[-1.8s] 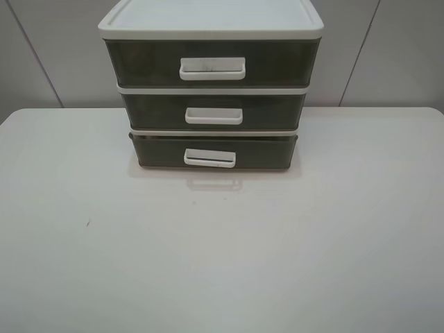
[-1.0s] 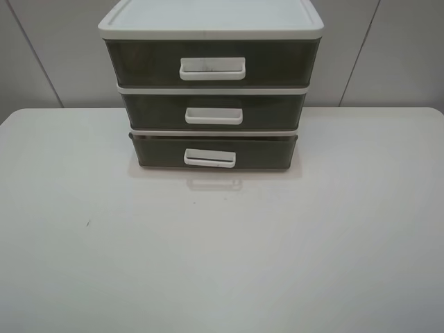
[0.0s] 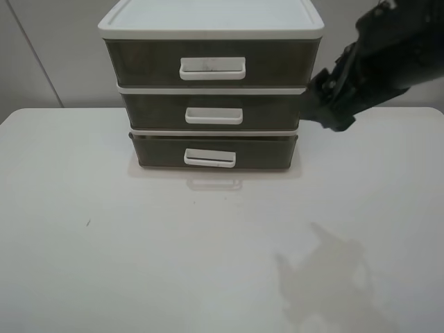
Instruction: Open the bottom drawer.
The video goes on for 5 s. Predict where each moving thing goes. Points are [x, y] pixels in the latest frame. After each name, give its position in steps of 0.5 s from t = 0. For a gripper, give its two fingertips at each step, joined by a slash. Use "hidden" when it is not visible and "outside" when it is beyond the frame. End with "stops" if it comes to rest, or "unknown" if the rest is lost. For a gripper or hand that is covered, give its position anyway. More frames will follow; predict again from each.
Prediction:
translucent brown drawer with white handle: [213, 151] [213, 151] [213, 151] [213, 151] [213, 151] [213, 151] [213, 151] [213, 151] [213, 151] [214, 153] [213, 163]
black robot gripper: [300, 117]/[304, 96] [250, 186]/[254, 136] [222, 212]/[226, 151] [212, 198]/[216, 144] [211, 191]/[214, 144] [210, 185]/[212, 144] [212, 180]/[213, 147] [213, 174]/[214, 151] [214, 167]/[214, 157] [217, 168]/[217, 161] [216, 188]/[216, 182]

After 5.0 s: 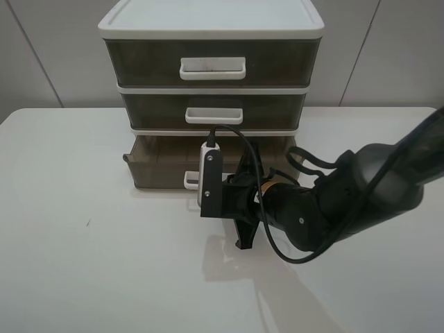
translucent brown drawer with white handle: [213, 163] [212, 171] [212, 178] stops
black robot gripper: [216, 188]/[216, 182] [212, 205]/[212, 199] [213, 218]/[213, 212] [216, 234]/[217, 205] [218, 247]/[219, 200] outside outside outside outside outside outside

